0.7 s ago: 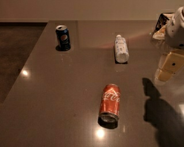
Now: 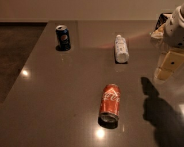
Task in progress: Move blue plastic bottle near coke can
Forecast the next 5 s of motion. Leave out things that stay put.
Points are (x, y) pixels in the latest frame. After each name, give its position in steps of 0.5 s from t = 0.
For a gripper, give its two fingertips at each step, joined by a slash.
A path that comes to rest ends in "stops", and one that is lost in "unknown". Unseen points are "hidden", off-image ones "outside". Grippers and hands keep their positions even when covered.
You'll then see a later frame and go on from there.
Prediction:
robot gripper: (151, 36)/(158, 83) (142, 36)/(155, 79) (134, 37)/(152, 75) (125, 37)/(150, 70) (116, 38)/(147, 65) (111, 40)/(145, 62) (108, 41)/(142, 59) (107, 43)/(138, 58) (109, 47)/(131, 57) (111, 50)/(127, 57) (112, 49)/(126, 57)

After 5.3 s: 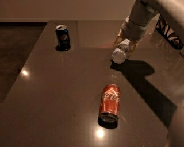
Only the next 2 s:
clear plastic bottle with blue label: (122, 51) (124, 59) (125, 65) (126, 70) (126, 75)
robot gripper: (113, 50)/(127, 59) (115, 56)/(130, 67) (116, 61)/(132, 74) (116, 67)/(132, 79) (116, 72)/(133, 85)

